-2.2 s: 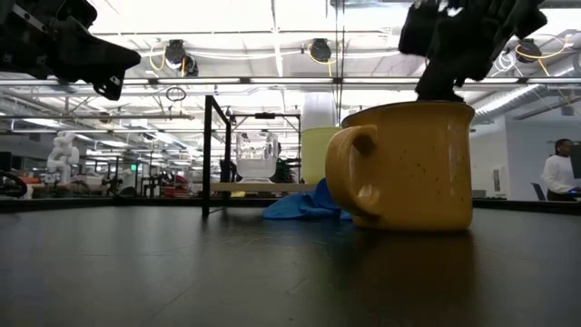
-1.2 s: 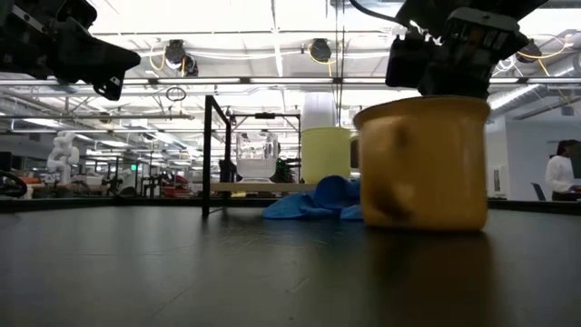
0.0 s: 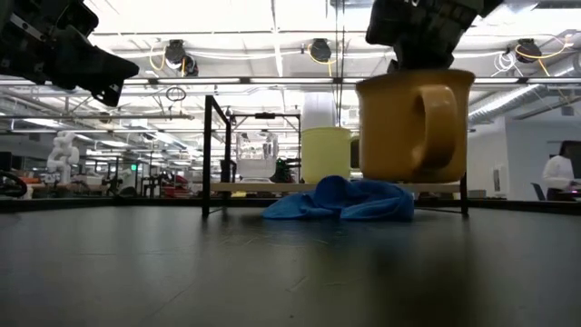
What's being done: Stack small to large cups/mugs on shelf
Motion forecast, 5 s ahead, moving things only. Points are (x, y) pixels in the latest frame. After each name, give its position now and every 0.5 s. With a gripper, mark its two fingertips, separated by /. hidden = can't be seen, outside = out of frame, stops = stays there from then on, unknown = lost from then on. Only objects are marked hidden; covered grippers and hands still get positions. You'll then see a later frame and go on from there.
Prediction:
mustard-orange mug: (414, 125) (399, 117) (402, 131) (404, 144) (399, 151) (392, 155) stops
right gripper: (405, 114)/(402, 116) (394, 107)/(392, 109) (396, 121)/(395, 123) (399, 134)/(397, 136) (393, 140)/(392, 142) (386, 144)/(385, 146) (380, 144)/(379, 146) (379, 144)/(376, 146) (378, 141)/(373, 143) (370, 125)/(367, 128) (370, 104)/(368, 105)

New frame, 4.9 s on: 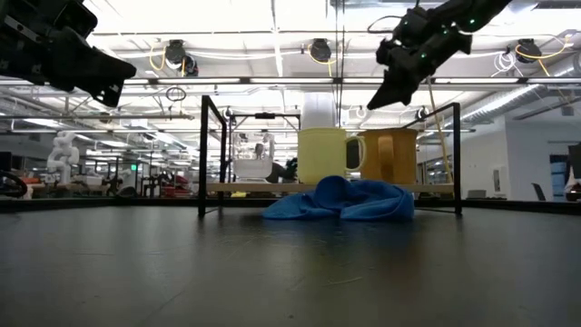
left gripper: (135, 68)/(134, 73) (135, 68)/(134, 73) (136, 70)/(135, 74) (140, 77)/(139, 82) (142, 77)/(141, 81) (143, 76)/(142, 80) (149, 76)/(148, 81) (152, 76)/(151, 80) (154, 83)/(153, 88) (155, 93)/(154, 97) (155, 94)/(154, 99)
right gripper: (369, 107)/(367, 108) (374, 92)/(373, 94) (383, 81)/(382, 83) (402, 83)/(402, 85) (419, 81)/(419, 84) (427, 91)/(428, 94) (432, 95)/(433, 98) (435, 90)/(436, 94) stops

